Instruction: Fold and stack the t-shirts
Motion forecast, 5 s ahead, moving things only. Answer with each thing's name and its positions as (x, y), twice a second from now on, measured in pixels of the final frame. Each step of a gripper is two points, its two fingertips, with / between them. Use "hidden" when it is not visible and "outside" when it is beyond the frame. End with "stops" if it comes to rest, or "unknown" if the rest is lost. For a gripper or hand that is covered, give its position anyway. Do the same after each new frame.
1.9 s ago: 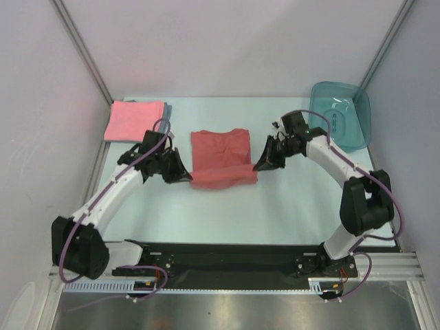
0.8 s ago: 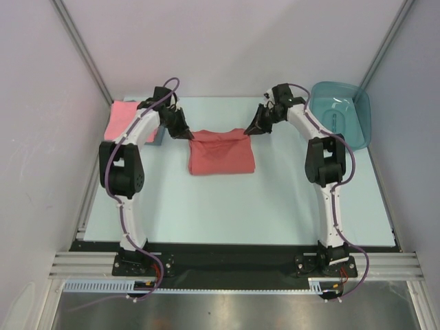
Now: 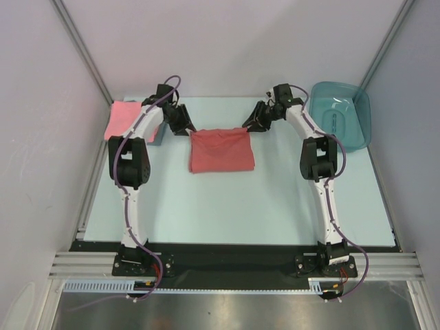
robot's left gripper: (189, 134)/(195, 131) (195, 125)/(197, 124) (210, 139)/(210, 139) (202, 131)/(202, 131) (198, 136)/(200, 135) (207, 146)/(210, 144) (202, 159)/(203, 159) (196, 160)/(199, 158) (200, 172)/(202, 170) (182, 158)/(191, 153) (163, 151)/(171, 144)
robot's right gripper: (244, 127)/(248, 130) (244, 124)/(247, 125) (231, 132)/(231, 132) (237, 132)/(237, 132) (247, 129)/(248, 130) (244, 138)/(248, 139) (232, 169)/(232, 169) (243, 167)/(243, 167) (243, 171)/(243, 171) (238, 158)/(243, 159) (202, 150)/(217, 146)

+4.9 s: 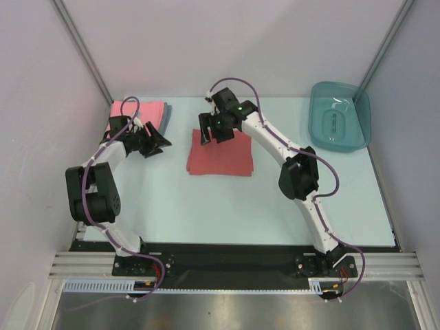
robot's left gripper: (163, 150)/(171, 144) (158, 159)/(165, 151) (153, 151)/(159, 143) (155, 160)/(159, 152) (155, 162)/(159, 154) (156, 162)/(160, 154) (162, 163)/(167, 153) (173, 163)/(178, 152) (190, 165)/(195, 150) (194, 160)/(198, 146) (202, 161)/(208, 148)
robot's right gripper: (202, 145)/(217, 142) (203, 179)/(216, 161) (196, 185)/(202, 163) (191, 187)/(192, 168) (194, 181)/(196, 165) (193, 174)/(194, 169) (195, 173)/(195, 172) (200, 169)/(200, 169) (201, 165)/(201, 164) (202, 161)/(202, 161) (202, 160)/(202, 159)

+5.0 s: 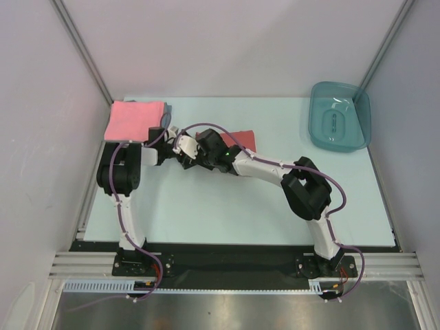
dark red t-shirt: (227, 153) (227, 153) (227, 153) (215, 141) (200, 127) (185, 128) (168, 123) (162, 119) (156, 116) (153, 115) (151, 115)
robot's left gripper: (203, 161)/(208, 148) (206, 156)/(210, 144) (208, 153)/(208, 153) (203, 141)/(203, 141) (186, 112)/(186, 112) (170, 114)/(170, 114) (156, 105)/(156, 105) (151, 103)/(151, 103) (148, 98)/(148, 98) (139, 94)/(139, 94) (138, 94)/(138, 94)
robot's right gripper: (202, 160)/(203, 160) (203, 161)/(203, 160) (204, 160)/(204, 160) (215, 156)/(234, 140) (244, 195)/(265, 181) (251, 196)/(272, 184) (250, 197)/(270, 185) (248, 198)/(268, 185) stops

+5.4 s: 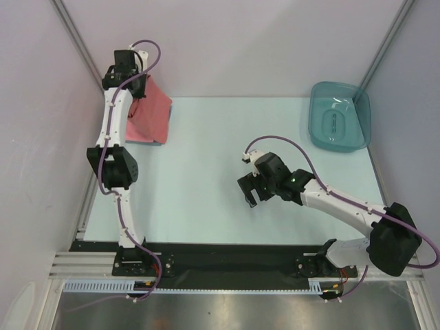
dark red t-shirt: (149, 114) (148, 116) (146, 117) (144, 118) (142, 119) (140, 119) (137, 118) stops
robot's left gripper: (138, 94)/(138, 94) (134, 96)/(134, 96) (128, 92)/(128, 92) (122, 102)/(122, 102) (121, 108)/(121, 108) (120, 111)/(120, 111) (107, 111)/(119, 112) (117, 83)/(117, 83) (127, 104)/(127, 104) (126, 103)/(126, 103) (119, 91)/(121, 89)
robot's right gripper: (247, 199)/(266, 187) (245, 201)/(264, 189) (241, 200)/(260, 188) (237, 198)/(256, 187) (236, 198)/(254, 187) (233, 196)/(252, 185) (233, 199)/(252, 188) (231, 200)/(249, 188) (228, 202)/(246, 190) (223, 202)/(241, 190) (219, 197)/(238, 187)

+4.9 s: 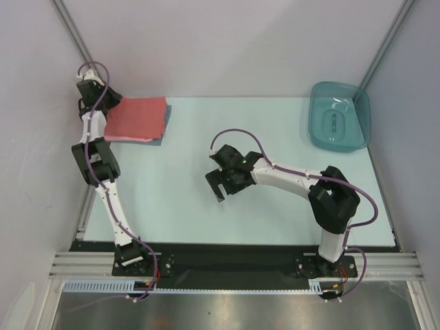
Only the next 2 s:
robot's left gripper: (120, 97)/(122, 96) (157, 96)/(162, 94) (185, 163)/(192, 161) (198, 194)/(199, 193) (193, 191)/(191, 194)
robot's right gripper: (219, 199)/(239, 188) (238, 178)/(260, 174) (272, 195)/(284, 205) (277, 191)/(283, 201) (273, 194)/(280, 203)

